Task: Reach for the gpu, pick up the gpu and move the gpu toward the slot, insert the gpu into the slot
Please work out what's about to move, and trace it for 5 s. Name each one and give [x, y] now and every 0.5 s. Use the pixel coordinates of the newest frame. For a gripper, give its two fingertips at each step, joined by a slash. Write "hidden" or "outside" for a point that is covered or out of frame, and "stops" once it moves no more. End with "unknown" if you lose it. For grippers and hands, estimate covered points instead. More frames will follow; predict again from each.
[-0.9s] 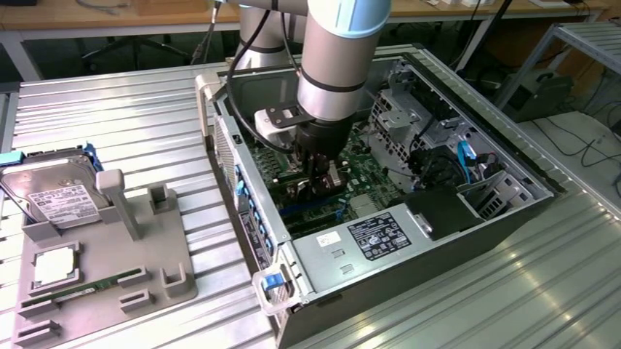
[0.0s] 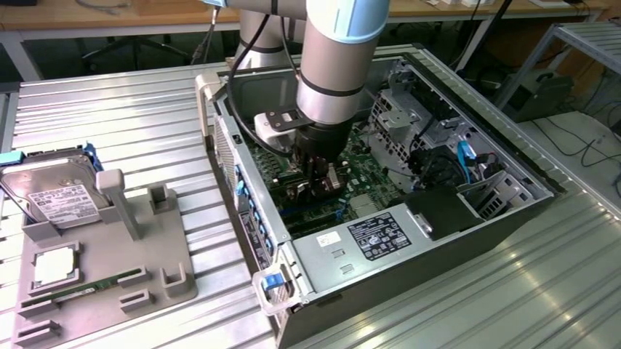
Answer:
gripper: [306, 190]/[311, 198] [306, 190]/[311, 198] [306, 190]/[310, 198] [306, 190]/[310, 198] [305, 191]/[309, 199] [305, 191]/[309, 199] [304, 192]/[309, 200] [304, 192]/[308, 200] [304, 191]/[309, 199] [305, 184]/[311, 196] [307, 174]/[314, 186]

